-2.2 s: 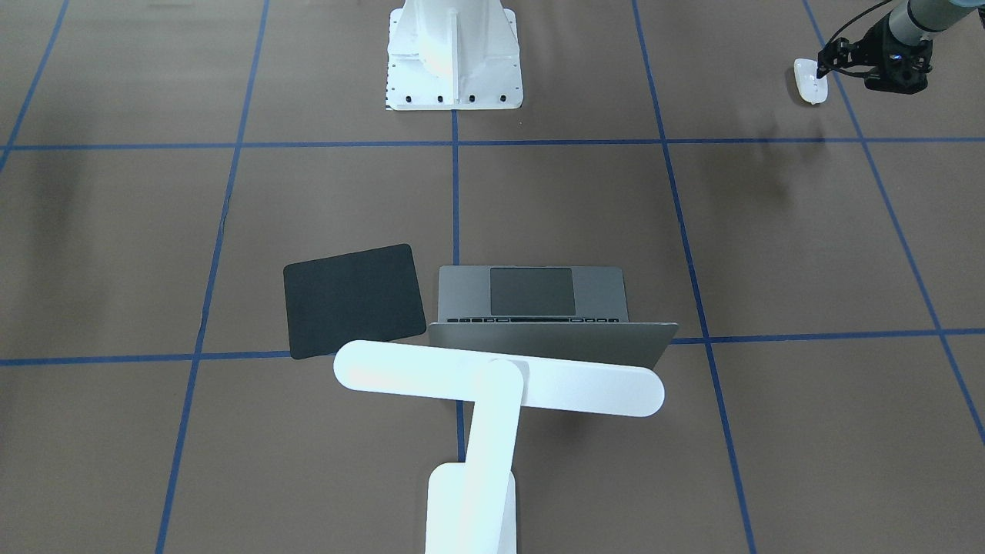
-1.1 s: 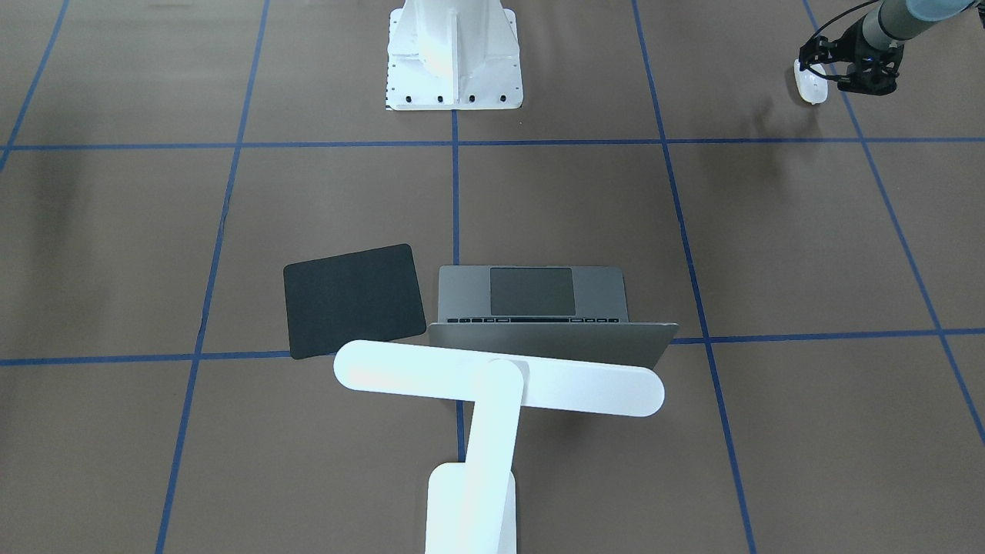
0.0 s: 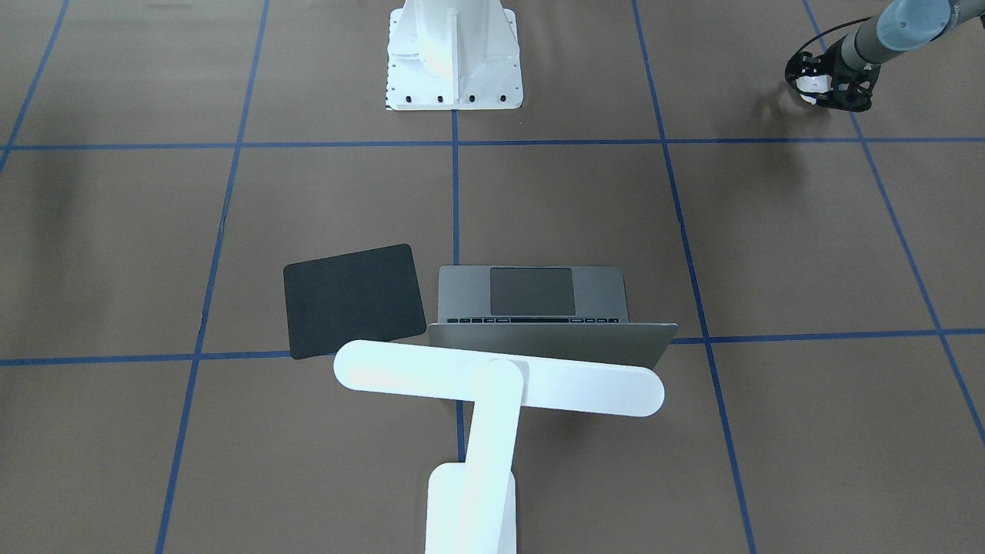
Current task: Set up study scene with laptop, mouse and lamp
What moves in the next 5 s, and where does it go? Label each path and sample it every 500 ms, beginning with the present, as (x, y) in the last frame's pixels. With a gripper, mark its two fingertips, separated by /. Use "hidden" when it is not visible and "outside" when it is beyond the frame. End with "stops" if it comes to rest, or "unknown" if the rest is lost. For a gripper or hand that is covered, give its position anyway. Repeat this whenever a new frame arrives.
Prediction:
white computer mouse: (810, 82) (810, 82) (796, 73) (776, 63) (737, 54) (692, 65) (628, 97) (547, 138) (467, 178) (435, 216) (406, 254)
robot's left gripper: (831, 83)/(792, 77) (822, 82)/(795, 78) (816, 79)/(790, 74) (782, 59)/(756, 53) (748, 47)/(723, 41) (703, 65)/(676, 60) (637, 98)/(606, 96) (556, 130)/(522, 131) (482, 173)/(445, 176) (413, 225)/(376, 231) (399, 268)/(362, 274)

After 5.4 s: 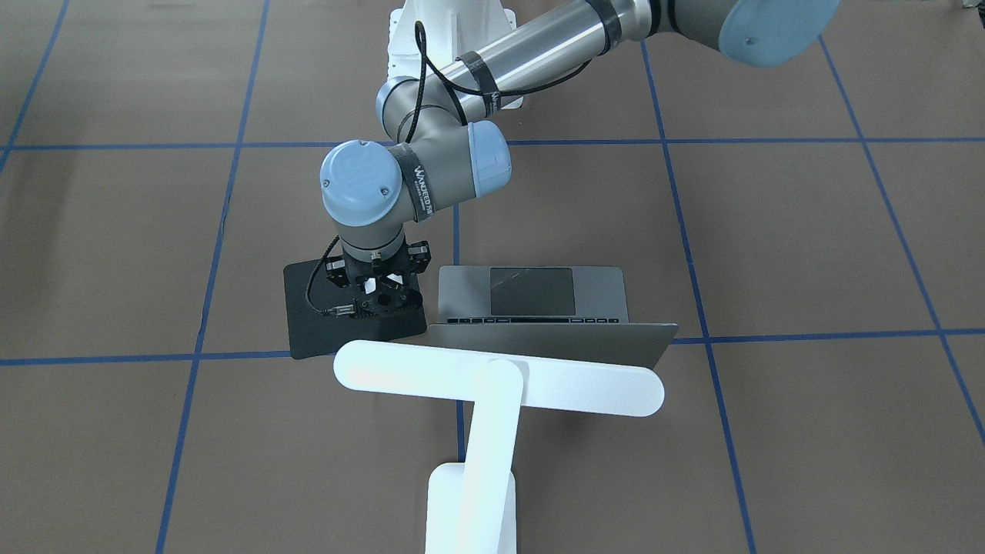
robot's left gripper: (399, 277)/(363, 282) (397, 267)/(356, 273) (402, 264)/(346, 270) (452, 254)/(395, 254) (603, 232)/(544, 224) (826, 230)/(759, 214) outside/(959, 169) outside outside outside outside

